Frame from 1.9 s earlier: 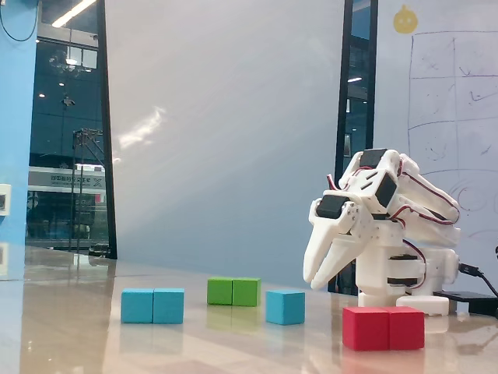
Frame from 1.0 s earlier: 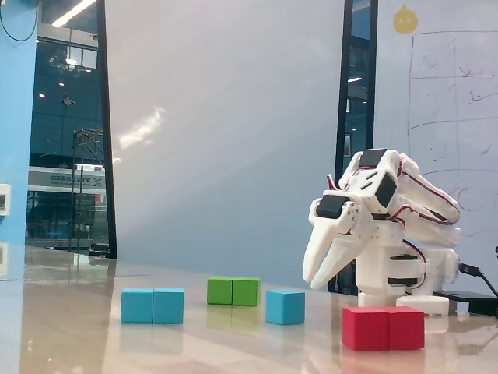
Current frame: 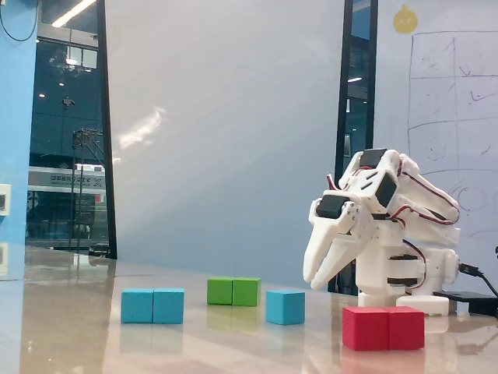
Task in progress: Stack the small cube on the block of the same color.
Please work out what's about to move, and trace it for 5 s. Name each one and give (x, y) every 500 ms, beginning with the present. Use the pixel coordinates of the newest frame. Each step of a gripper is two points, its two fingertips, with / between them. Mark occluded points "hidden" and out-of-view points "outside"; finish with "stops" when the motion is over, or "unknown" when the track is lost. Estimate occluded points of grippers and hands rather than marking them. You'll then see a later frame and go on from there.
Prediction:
small blue cube: (285, 307) (285, 307) (285, 307) (285, 307) (285, 307) (285, 307) (290, 306) (287, 307) (283, 306) (255, 261) (200, 236)
gripper: (314, 288)/(311, 285) (315, 281)/(311, 277) (282, 199)/(278, 194) (283, 252)/(278, 250) (282, 283)/(263, 277) (302, 295)/(276, 294) (302, 301)/(275, 302) (298, 315)/(271, 317) (297, 315)/(278, 316) (257, 280)/(237, 274) (205, 232)/(182, 222)

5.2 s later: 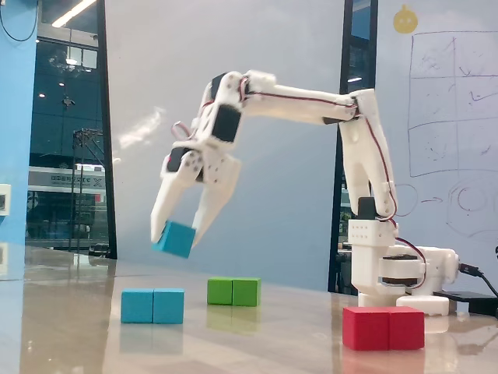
small blue cube: (174, 239) (167, 263) (166, 266) (167, 273) stops
gripper: (183, 249)/(160, 241) (176, 272)/(151, 267) (176, 277)/(151, 272) (177, 282)/(152, 278) (177, 282)/(140, 276) (174, 279)/(123, 271) (168, 273)/(126, 266) (202, 219)/(202, 218) (289, 236)/(289, 236) (307, 281)/(307, 281) (314, 286)/(314, 286)

